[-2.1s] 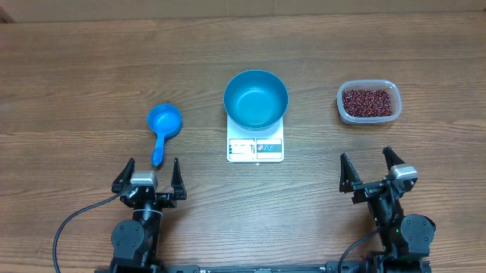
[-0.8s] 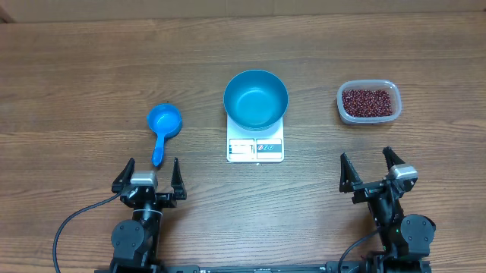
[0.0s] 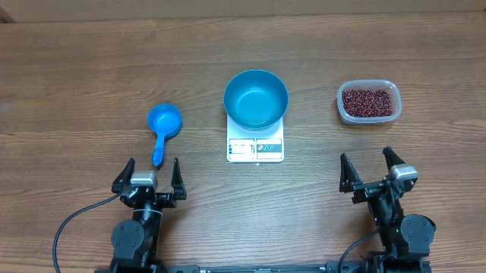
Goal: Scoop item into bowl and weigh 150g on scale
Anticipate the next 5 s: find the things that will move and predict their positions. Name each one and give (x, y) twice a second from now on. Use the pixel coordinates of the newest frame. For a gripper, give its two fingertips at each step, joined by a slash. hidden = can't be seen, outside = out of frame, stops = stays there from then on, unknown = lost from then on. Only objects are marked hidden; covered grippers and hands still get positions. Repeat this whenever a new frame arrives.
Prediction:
robot's left gripper: (135, 160)/(176, 160) (135, 163)/(176, 164) (131, 142)/(177, 144) (146, 114)/(190, 115) (152, 128)/(191, 129) (149, 119)/(188, 119) (154, 136)/(191, 136) (151, 141)/(187, 141) (144, 140)/(180, 138) (147, 146)/(175, 143) (163, 147)/(179, 145)

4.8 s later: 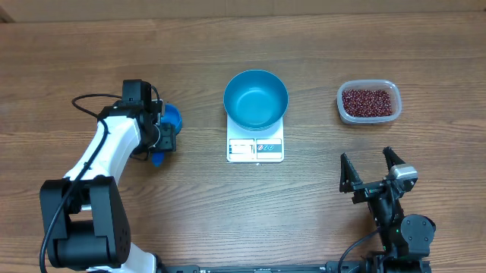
robot's left gripper: (153, 146)/(173, 144) (170, 147)/(188, 143) (164, 140)/(180, 135) (166, 140)/(178, 136) (162, 140)/(183, 132) (166, 138)/(178, 134) (163, 141)/(175, 137) (162, 141)/(178, 135) (157, 143)/(183, 133) (165, 140)/(174, 137) (168, 139)/(171, 138)

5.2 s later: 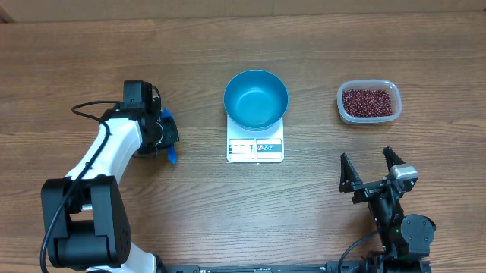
blue measuring scoop: (165, 129) (166, 109) (174, 124) (176, 129) (178, 129) (177, 129) (177, 129) (178, 128) (179, 127) (180, 112) (196, 84)
robot's left gripper: (169, 140)/(172, 139) (171, 121)/(174, 119) (179, 137)/(183, 136) (170, 143)/(184, 139) (167, 147)/(187, 142) (167, 146)/(190, 142) (170, 148)/(189, 146) (175, 138)/(187, 137) (177, 140)/(183, 139) (179, 135)/(184, 134) (197, 90)/(202, 88)

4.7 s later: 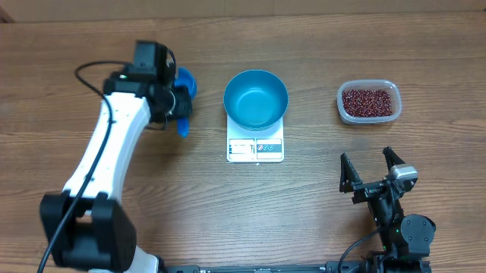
blue measuring scoop: (182, 93) (208, 76) (230, 68) (251, 63) (279, 65) (284, 67) (285, 67) (279, 64) (275, 63) stops
robot's left gripper: (180, 109)/(186, 108) (212, 90)/(215, 87) (226, 91)/(228, 87) (251, 82)/(253, 79) (281, 84)/(283, 80) (286, 85)/(288, 80) (291, 86)/(293, 82) (285, 81)/(287, 76) (279, 78)/(282, 74) stops
robot's right gripper: (344, 156)/(384, 148) (344, 156)/(384, 148) (339, 158)/(376, 148) (353, 154)/(389, 145) (344, 115)/(363, 110) (294, 115)/(313, 112) (262, 105)/(285, 104) (263, 96)/(292, 96) (272, 92)/(288, 92) (268, 88)/(280, 88) (272, 84)/(277, 85)

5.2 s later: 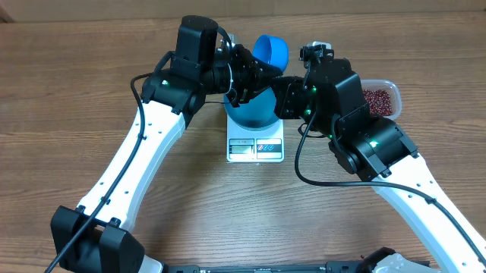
blue measuring scoop: (273, 61) (276, 65) (341, 54) (364, 65) (373, 81) (381, 98) (380, 97) (379, 97) stops
robot's left gripper: (278, 78)/(280, 73) (270, 89)/(285, 59) (248, 74)/(273, 54) (233, 98)/(263, 88) (222, 105)/(256, 98) (222, 105)/(255, 98) (221, 105)/(254, 98) (218, 105)/(252, 98) (215, 103)/(249, 97) stops
robot's right gripper: (275, 84)/(276, 84) (278, 84)/(279, 84) (344, 72)/(344, 72) (373, 78)/(373, 78) (385, 95)/(385, 95) (378, 97)/(379, 96) (365, 86)/(403, 87) (384, 73)/(420, 80) (368, 99)/(396, 104) (365, 100)/(382, 101) (368, 97)/(378, 97)

